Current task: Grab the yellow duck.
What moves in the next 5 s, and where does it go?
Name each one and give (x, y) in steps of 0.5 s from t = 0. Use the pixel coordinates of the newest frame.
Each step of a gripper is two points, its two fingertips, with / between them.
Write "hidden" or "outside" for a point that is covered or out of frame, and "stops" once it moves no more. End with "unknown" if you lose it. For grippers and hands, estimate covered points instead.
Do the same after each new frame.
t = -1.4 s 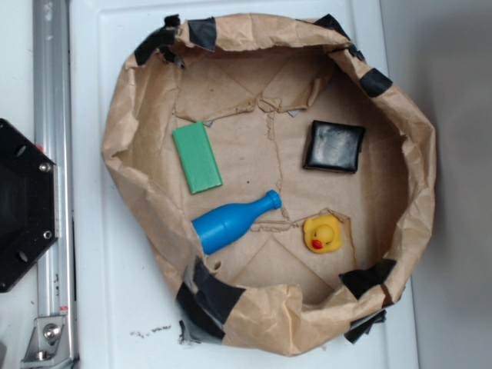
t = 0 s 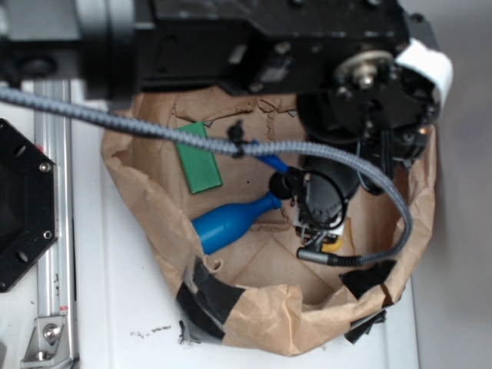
blue plastic bottle: (232, 223) (232, 223) (231, 220) (231, 220) (231, 220) hidden hidden hidden (235, 200) (235, 200) hidden
black robot gripper: (298, 201)/(343, 209) (294, 214)/(339, 235) (297, 218)/(340, 243) (298, 218)/(340, 244) (301, 220)/(344, 246) (310, 226)/(347, 255) (312, 231)/(347, 260) (315, 237)/(350, 264) (334, 241)/(368, 265) (332, 239)/(362, 260) (298, 224)/(320, 238)

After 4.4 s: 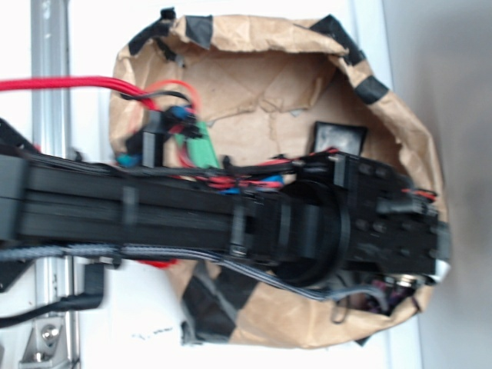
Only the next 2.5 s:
black robot gripper: (338, 241)/(371, 264) (305, 227)/(328, 243) (307, 226)/(328, 240) (315, 223)/(337, 237) (297, 220)/(325, 231) (326, 254)/(366, 262)

